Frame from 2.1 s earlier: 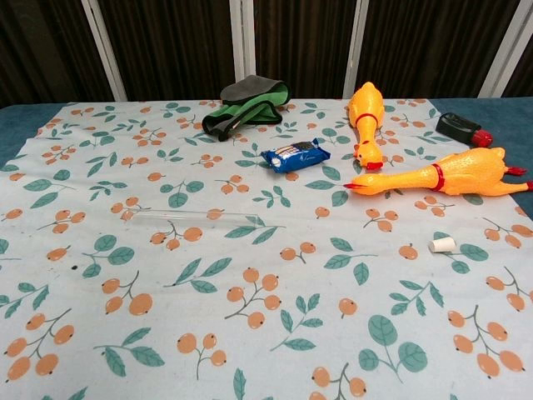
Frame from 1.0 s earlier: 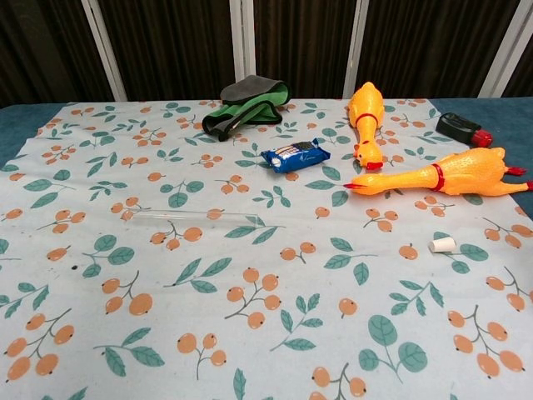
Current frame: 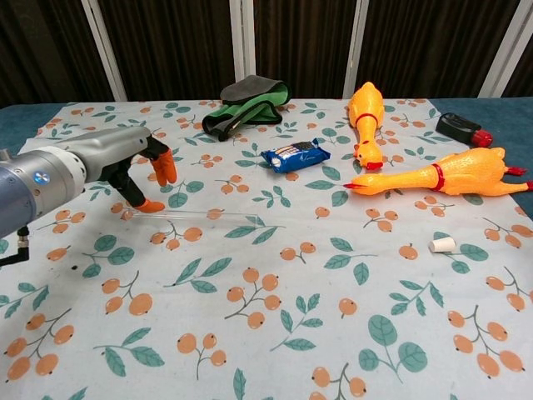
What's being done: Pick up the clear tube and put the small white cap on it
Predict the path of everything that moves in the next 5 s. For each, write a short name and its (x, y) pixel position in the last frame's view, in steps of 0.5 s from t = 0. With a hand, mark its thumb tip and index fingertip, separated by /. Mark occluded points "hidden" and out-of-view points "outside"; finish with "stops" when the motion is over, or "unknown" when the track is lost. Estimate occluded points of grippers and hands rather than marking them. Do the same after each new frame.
clear tube: (191, 217) (191, 217) (192, 214) (196, 211) (212, 196) (204, 164) (189, 134) (181, 116) (178, 105) stops
left robot hand: (164, 207)/(173, 182) (177, 223)/(180, 205) (187, 221)/(189, 208) (191, 216)/(193, 206) (203, 201)/(207, 190) (194, 170)/(198, 159) (178, 141)/(182, 129) (169, 125)/(173, 113) (163, 116)/(168, 104) stops
right robot hand: outside outside outside outside outside outside (471, 238)/(448, 179) (463, 244)/(445, 194) (450, 252)/(439, 219) (444, 252)/(437, 228) (450, 254)/(443, 233)

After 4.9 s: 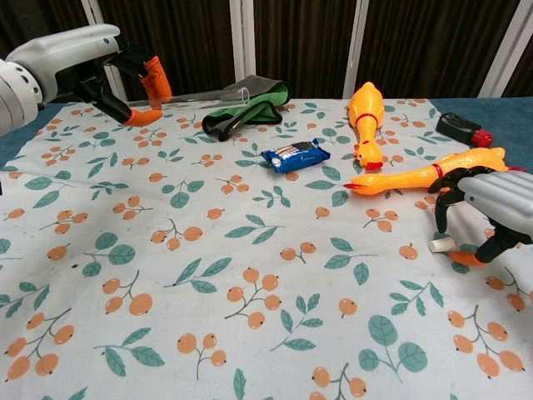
clear tube: (177, 102) (176, 106) (178, 111) (207, 125) (235, 124) (239, 128) (241, 133) (244, 138) (244, 139) (246, 141) (251, 143)
small white cap: (442, 245) (442, 245) (439, 227) (440, 149) (430, 89) (385, 83) (362, 91) (357, 85) (341, 88) (338, 93) (336, 97)
left robot hand: (162, 113)/(167, 102) (162, 117)/(167, 104) (163, 121)/(168, 108) (194, 135)/(196, 123) (224, 137)/(224, 126) (230, 141)/(228, 130) (233, 145)/(231, 134) (237, 150)/(234, 139) (238, 150)/(233, 140) (241, 152)/(238, 142) (246, 153)/(242, 144)
right robot hand: (450, 254)/(441, 232) (451, 252)/(447, 236) (447, 235)/(444, 218) (448, 159)/(446, 140) (439, 99)/(439, 80) (395, 89)/(390, 71) (373, 96)/(366, 78) (368, 91)/(361, 73) (352, 94)/(347, 76) (348, 99)/(343, 81) (346, 104)/(341, 85)

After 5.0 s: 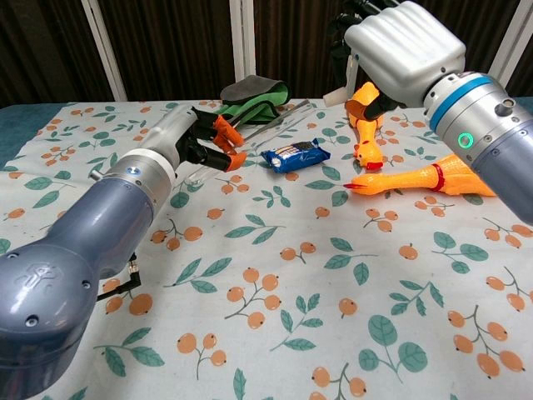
clear tube: (251, 143) (252, 146) (259, 146) (261, 146) (262, 144) (264, 143) (266, 144) (263, 141) (248, 165) (237, 206) (223, 224)
small white cap: (336, 97) (333, 103) (333, 103) (336, 104) (331, 105) (329, 108) (330, 107) (333, 131) (311, 161) (302, 210) (289, 226)
left robot hand: (246, 153)/(242, 144) (247, 156)/(244, 147) (252, 157)/(248, 148) (254, 157)/(251, 148) (256, 155)/(252, 147) (259, 154)/(254, 146) (262, 154)/(257, 146) (259, 148)/(255, 136) (236, 171)/(234, 159) (226, 210)/(226, 198) (190, 210)/(192, 173)
right robot hand: (346, 104)/(341, 85) (342, 110)/(338, 91) (343, 110)/(338, 91) (346, 110)/(342, 92) (342, 112)/(338, 92) (340, 114)/(333, 94) (340, 113)/(331, 90) (346, 122)/(310, 42) (380, 115)/(348, 42) (392, 109)/(361, 36) (408, 113)/(382, 36)

